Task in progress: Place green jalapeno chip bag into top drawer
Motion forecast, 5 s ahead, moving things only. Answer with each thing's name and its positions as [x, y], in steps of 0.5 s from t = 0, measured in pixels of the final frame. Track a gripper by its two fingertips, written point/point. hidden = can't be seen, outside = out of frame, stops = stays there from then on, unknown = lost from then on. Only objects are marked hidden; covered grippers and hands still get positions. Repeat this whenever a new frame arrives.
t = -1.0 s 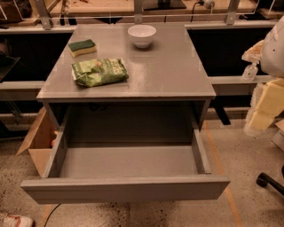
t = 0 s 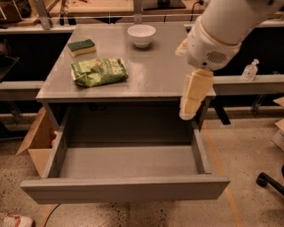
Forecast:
green jalapeno chip bag: [99, 72] [99, 72] [99, 72] [99, 72] [99, 72] [99, 72] [99, 70] [102, 69] [114, 67] [122, 74] [129, 81]
robot gripper with yellow fingers: [186, 117]/[177, 53] [165, 107]/[161, 51] [143, 98]/[144, 48] [125, 90]/[131, 48] [116, 85]/[126, 50] [110, 81]/[121, 52] [108, 78]/[116, 57] [112, 74]/[116, 62] [127, 67]/[129, 60] [134, 73]/[136, 66] [142, 80]/[144, 72]

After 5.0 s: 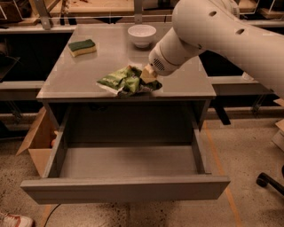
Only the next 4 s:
green jalapeno chip bag: [129, 81] [130, 91] [136, 110] [137, 128] [136, 135] [135, 137] [132, 134] [132, 134] [143, 157]
robot gripper with yellow fingers: [142, 80]/[144, 72] [144, 89]/[146, 81] [151, 106]/[153, 98] [150, 122]/[152, 116] [148, 130]/[150, 124] [146, 132]/[148, 126] [145, 130]/[146, 125] [144, 130]/[146, 125] [139, 136]/[147, 120]

